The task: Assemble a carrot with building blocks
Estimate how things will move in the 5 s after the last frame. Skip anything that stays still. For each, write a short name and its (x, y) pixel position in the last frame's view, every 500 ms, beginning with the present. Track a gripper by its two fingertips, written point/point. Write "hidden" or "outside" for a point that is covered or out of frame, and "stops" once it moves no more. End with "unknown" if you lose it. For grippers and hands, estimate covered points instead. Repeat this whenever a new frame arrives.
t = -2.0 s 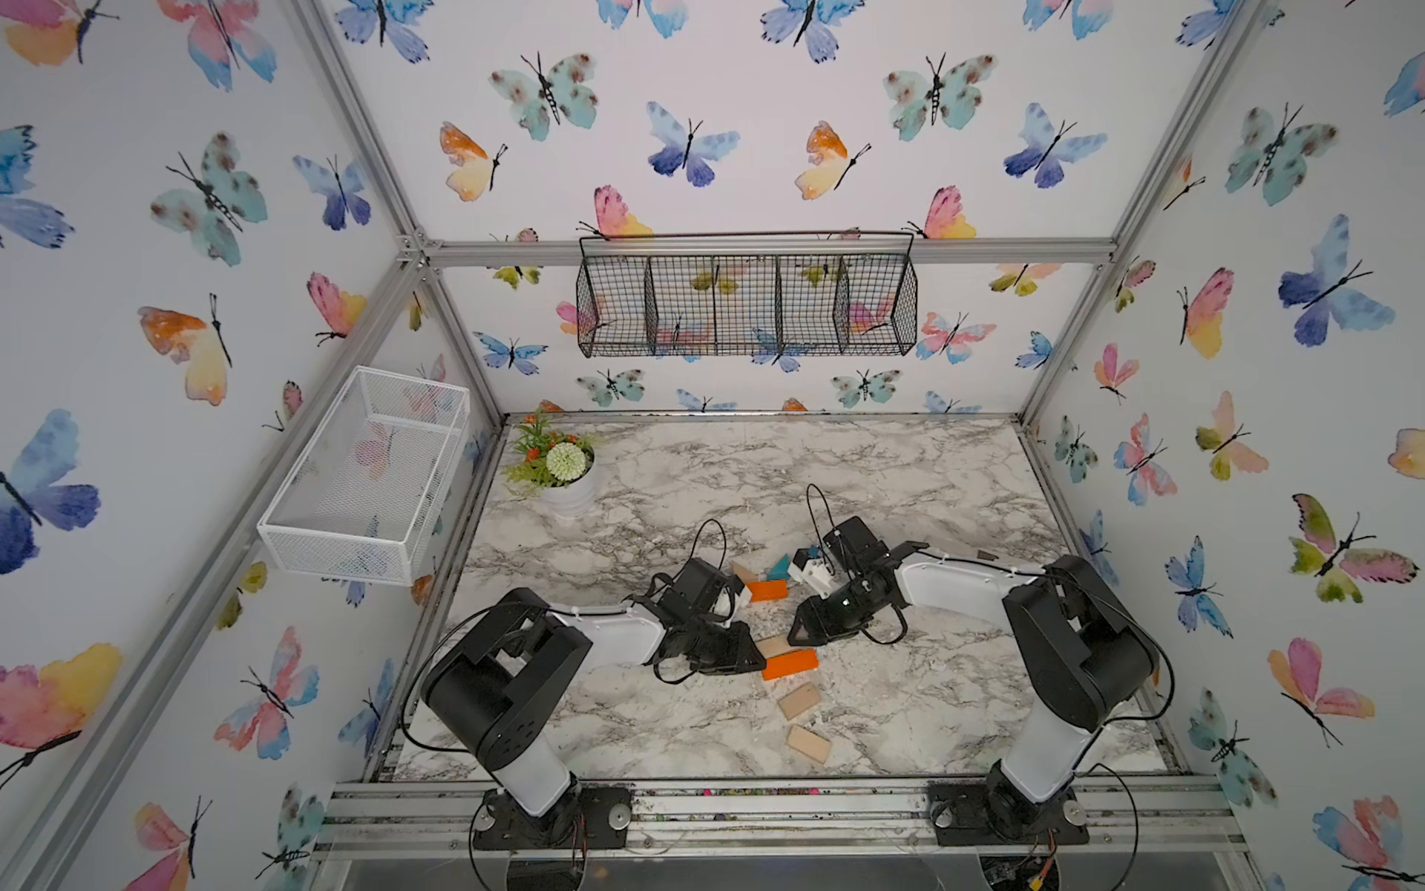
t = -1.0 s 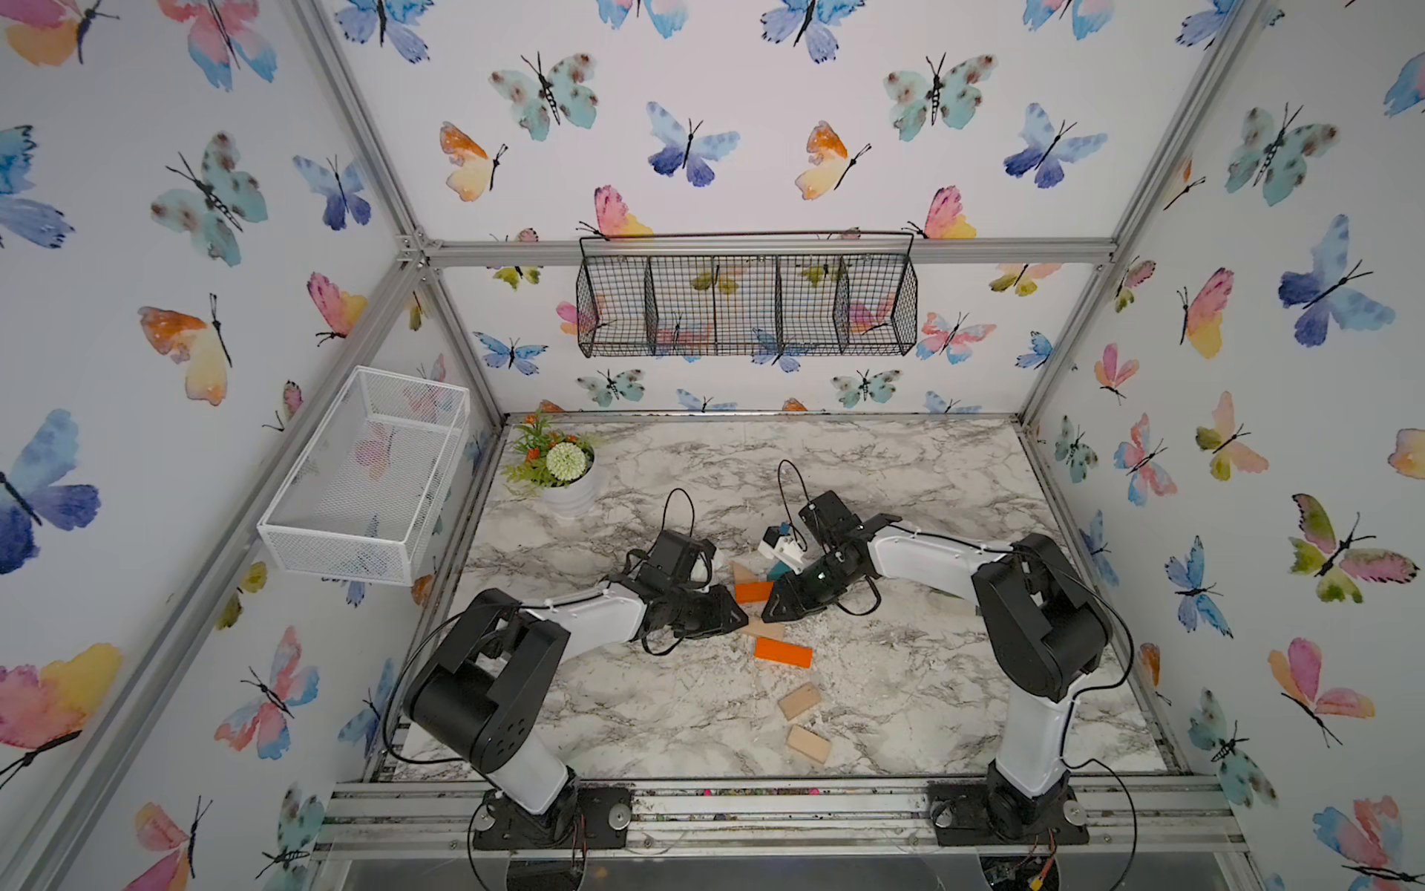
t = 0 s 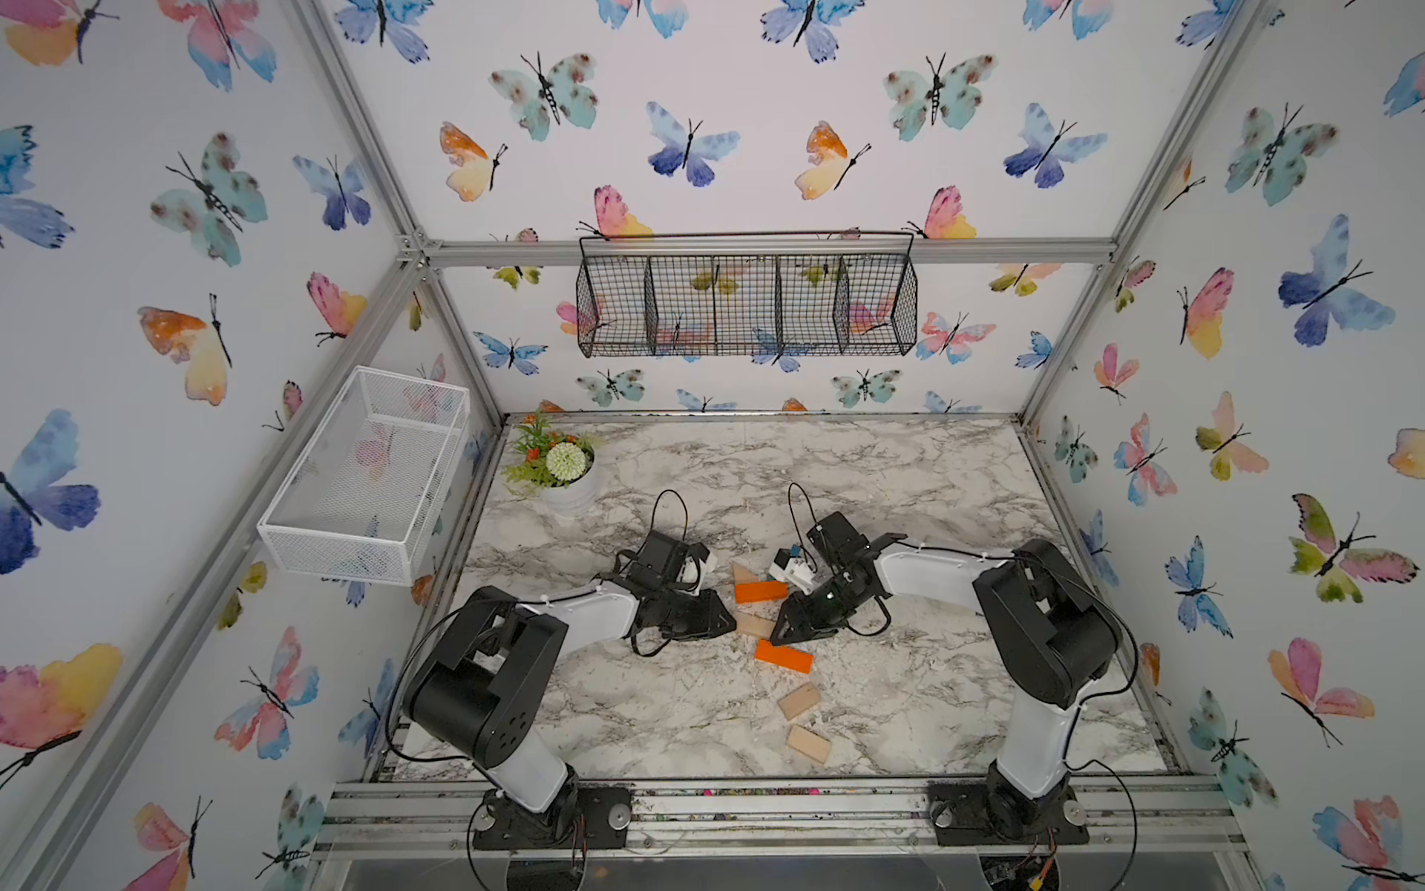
left gripper: (735, 619)/(735, 628) (740, 617)/(740, 626) (738, 615)/(738, 624) (736, 616)/(736, 625) (740, 615)/(740, 624) (748, 616)/(748, 625) (750, 612)/(749, 621) (758, 607)/(756, 616) (750, 616)/(748, 625) (747, 640)/(747, 648) (758, 641)/(756, 650)
right gripper: (770, 637)/(775, 646) (765, 627)/(770, 634) (764, 624)/(768, 630) (765, 621)/(770, 629) (769, 612)/(774, 621) (777, 608)/(782, 617) (778, 608)/(783, 617) (771, 609)/(775, 618) (778, 621)/(783, 630) (798, 662)/(803, 671) (791, 666)/(795, 675)

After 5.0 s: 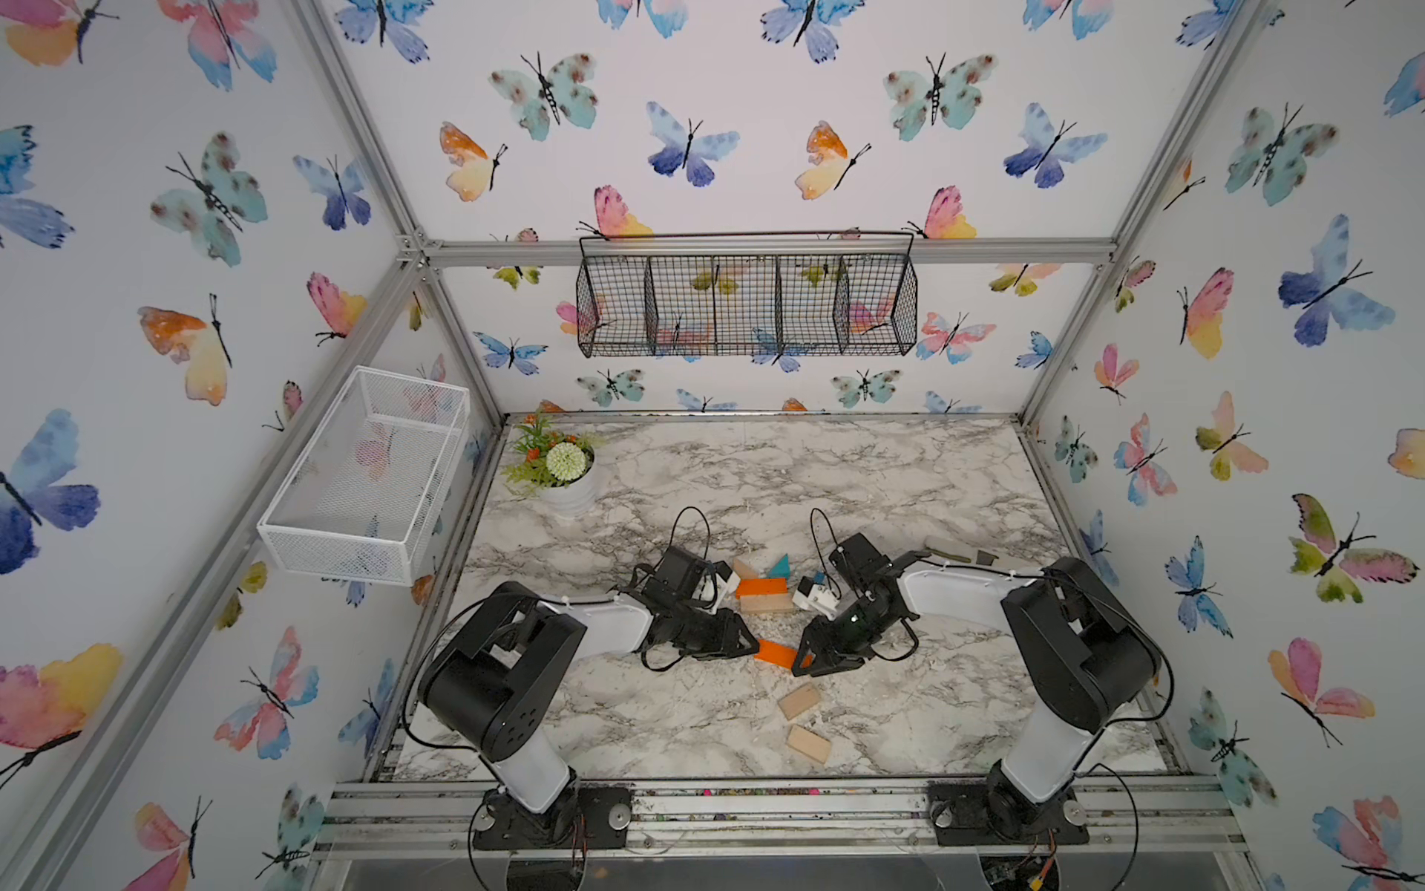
orange block: (779, 655) (777, 645) (773, 634) (766, 621) stops
left gripper: (759, 642)/(757, 650) (756, 638)/(755, 647) (754, 631)/(754, 640) (753, 626)/(753, 635) (751, 623)/(751, 632) (752, 620)/(751, 629) (756, 616)/(754, 625) (760, 615)/(757, 624) (749, 611)/(749, 621) (735, 608)/(733, 619) (729, 608)/(727, 619)
right gripper: (790, 666)/(795, 675) (786, 651)/(790, 659) (784, 636)/(789, 645) (781, 619)/(786, 628) (780, 618)/(785, 627) stops

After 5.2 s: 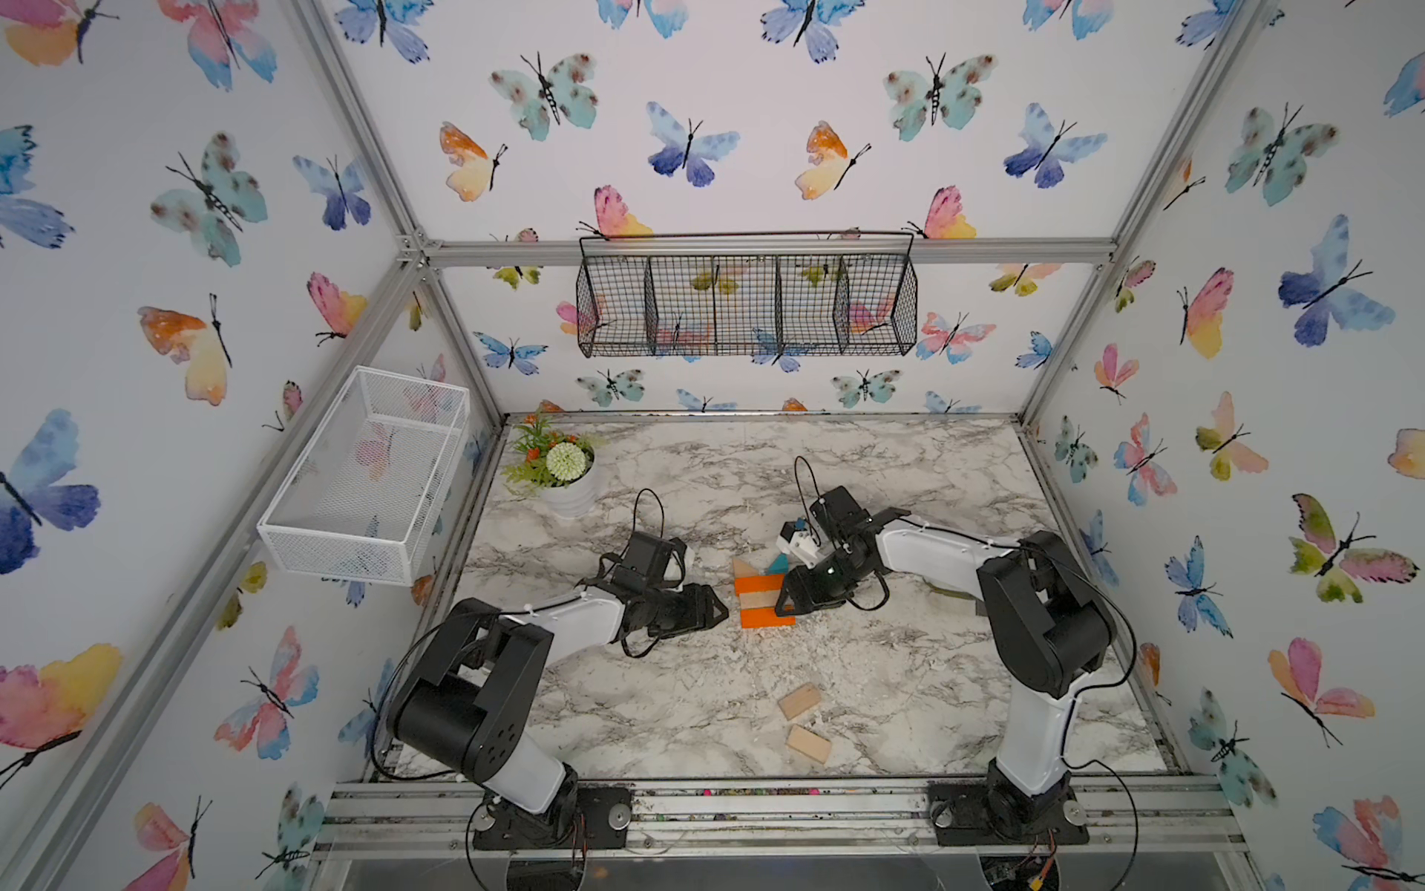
left gripper: (728, 608)/(726, 619) (728, 608)/(726, 619) (728, 608)/(726, 619) (728, 608)/(725, 619) (727, 608)/(724, 619) (726, 608)/(724, 619) (722, 620)/(720, 631) (741, 631)/(737, 644) (741, 644)/(736, 659) (732, 665)/(728, 680) (730, 675)/(726, 691)
right gripper: (775, 608)/(779, 617) (773, 608)/(777, 617) (774, 608)/(779, 617) (775, 607)/(779, 616) (775, 605)/(779, 614) (775, 604)/(779, 613) (803, 625)/(809, 638) (814, 668)/(822, 685) (800, 694)/(814, 717) (783, 695)/(800, 721) (779, 693)/(797, 722)

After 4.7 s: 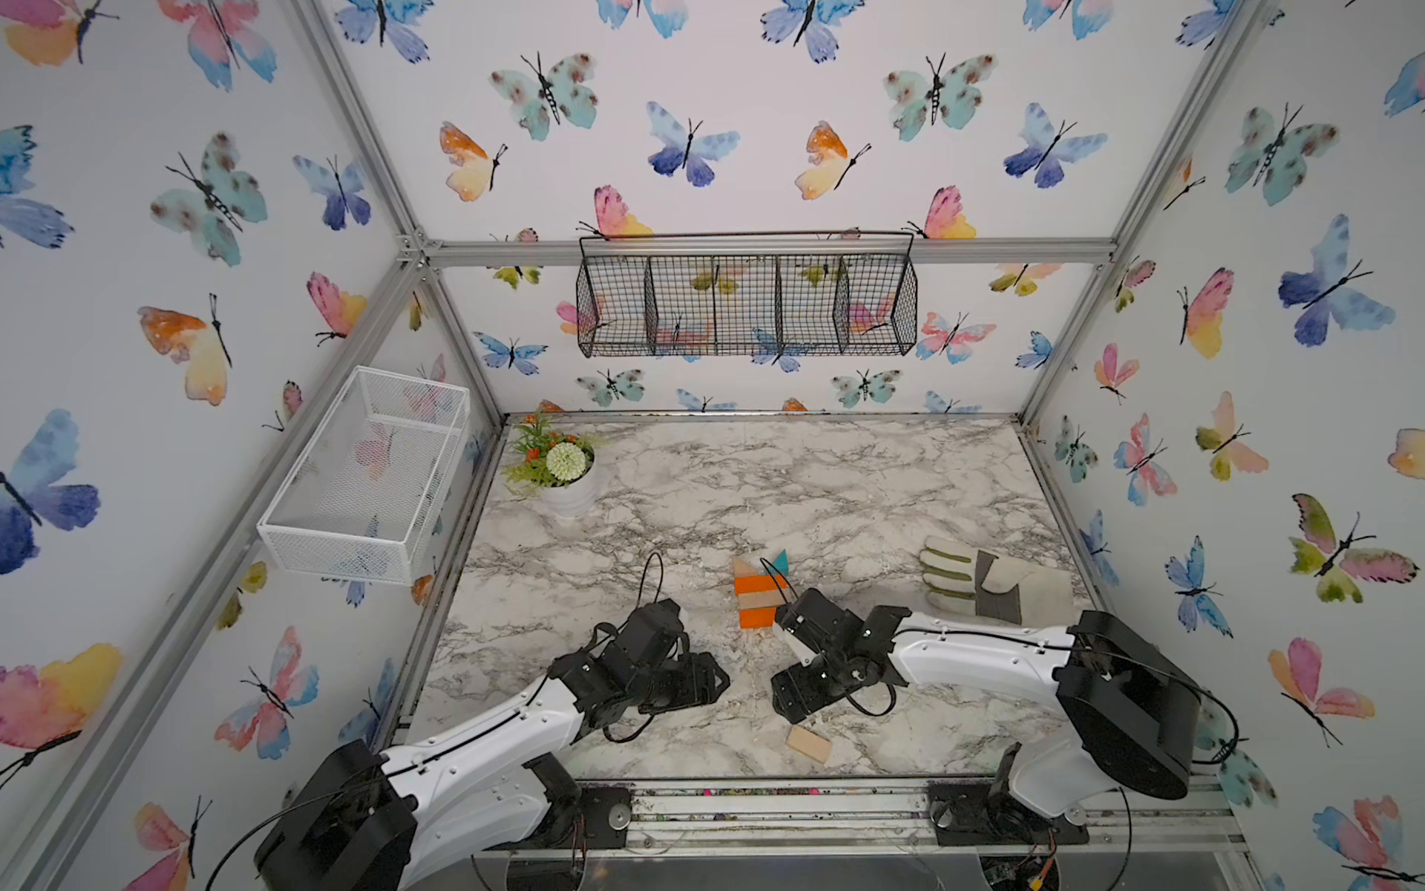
right gripper: (775, 693)/(793, 719) (778, 691)/(795, 720) (775, 686)/(790, 717) (759, 675)/(773, 703) (754, 675)/(766, 704) (753, 677)/(764, 706) (751, 673)/(762, 702) (747, 674)/(759, 701) (752, 675)/(766, 701) (757, 640)/(765, 667) (755, 624)/(759, 651)

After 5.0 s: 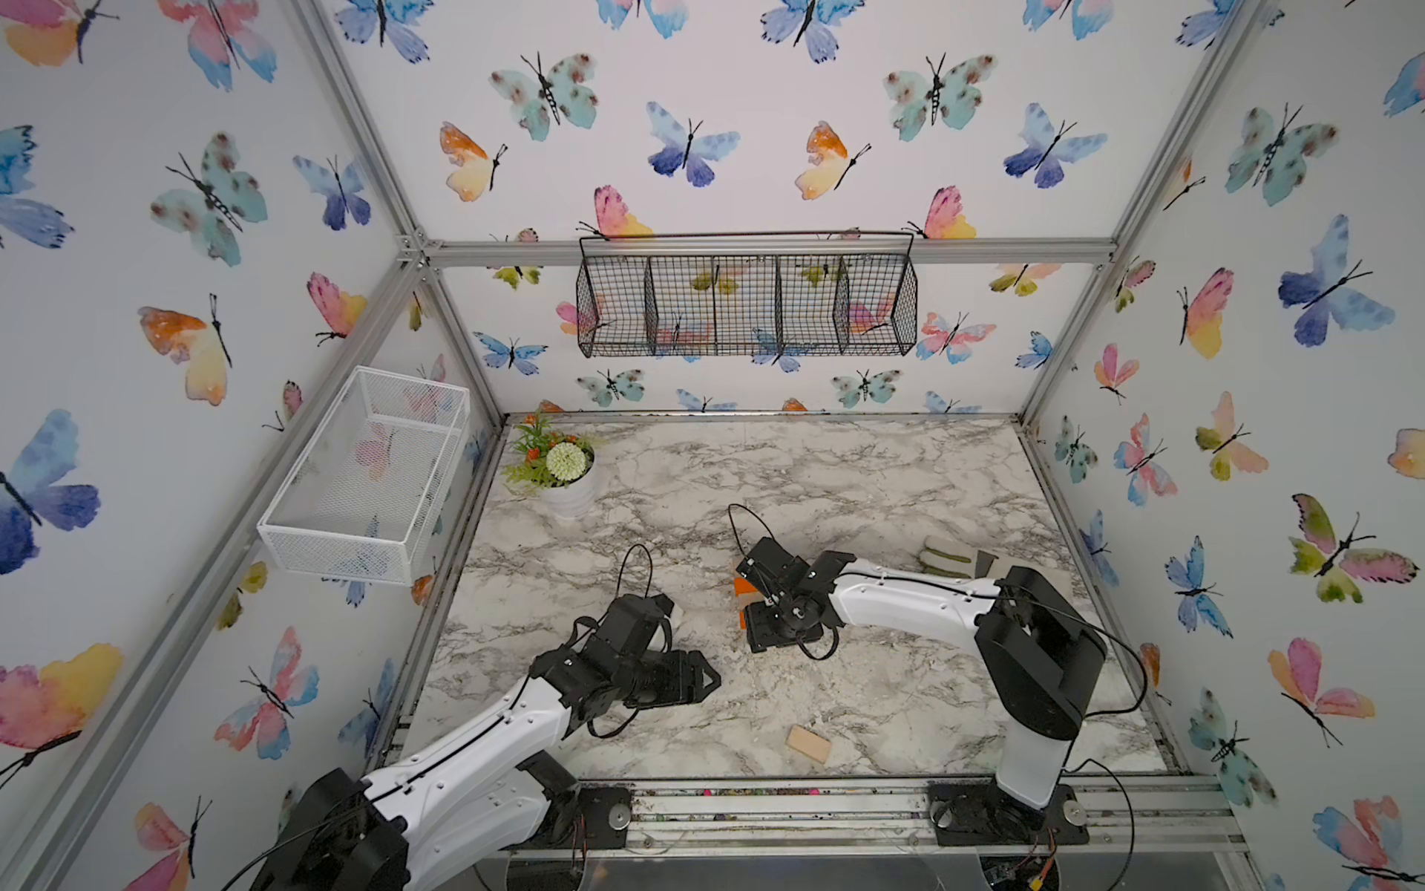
left gripper: (719, 673)/(715, 688) (717, 670)/(712, 686) (717, 674)/(712, 689) (717, 677)/(712, 692) (719, 672)/(715, 683) (735, 648)/(733, 657) stops
right gripper: (755, 624)/(759, 650) (759, 630)/(762, 657) (758, 630)/(760, 657) (768, 635)/(771, 664) (768, 637)/(773, 666) (770, 639)/(775, 664) (762, 650)/(768, 670) (757, 644)/(764, 664) (759, 640)/(765, 660) (757, 639)/(764, 659) (781, 654)/(788, 676)

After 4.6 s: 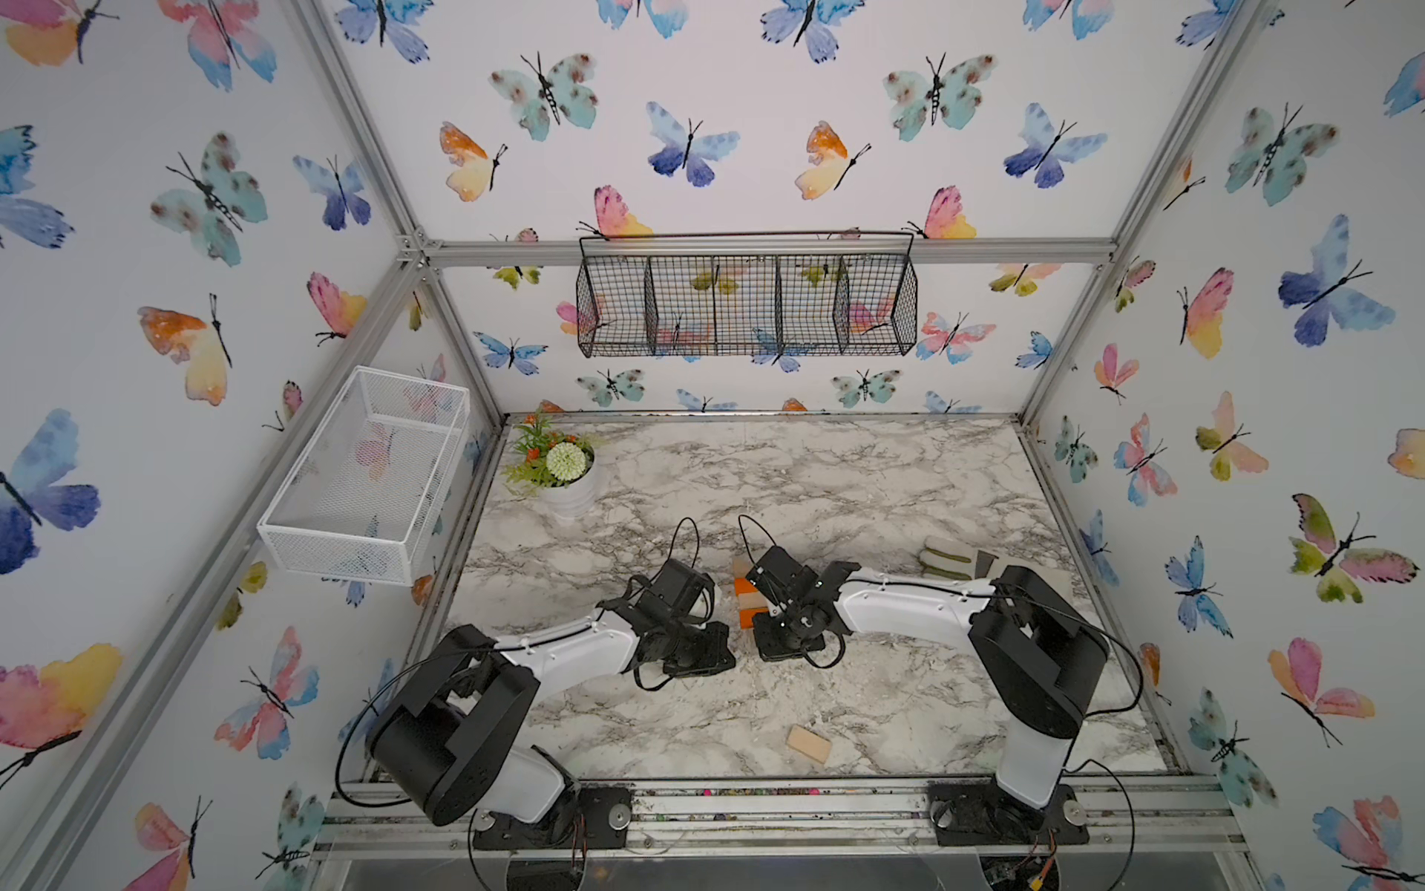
short tan wooden block: (808, 744) (808, 744) (808, 744) (808, 744) hidden hidden hidden hidden hidden hidden (771, 675)
left gripper: (735, 655)/(733, 666) (738, 653)/(736, 665) (741, 650)/(739, 664) (737, 662)/(733, 675) (733, 668)/(728, 682) (732, 668)/(727, 682) (727, 667)/(722, 682) (719, 670)/(714, 684) (715, 669)/(710, 682) (716, 671)/(710, 684) (720, 663)/(716, 674)
right gripper: (757, 639)/(764, 659) (787, 657)/(794, 681) (817, 675)/(824, 702) (812, 704)/(821, 730) (788, 753)/(804, 786) (792, 750)/(810, 783) (791, 748)/(812, 779) (790, 734)/(814, 762) (759, 668)/(781, 694) (758, 676)/(780, 702) (773, 683)/(790, 703)

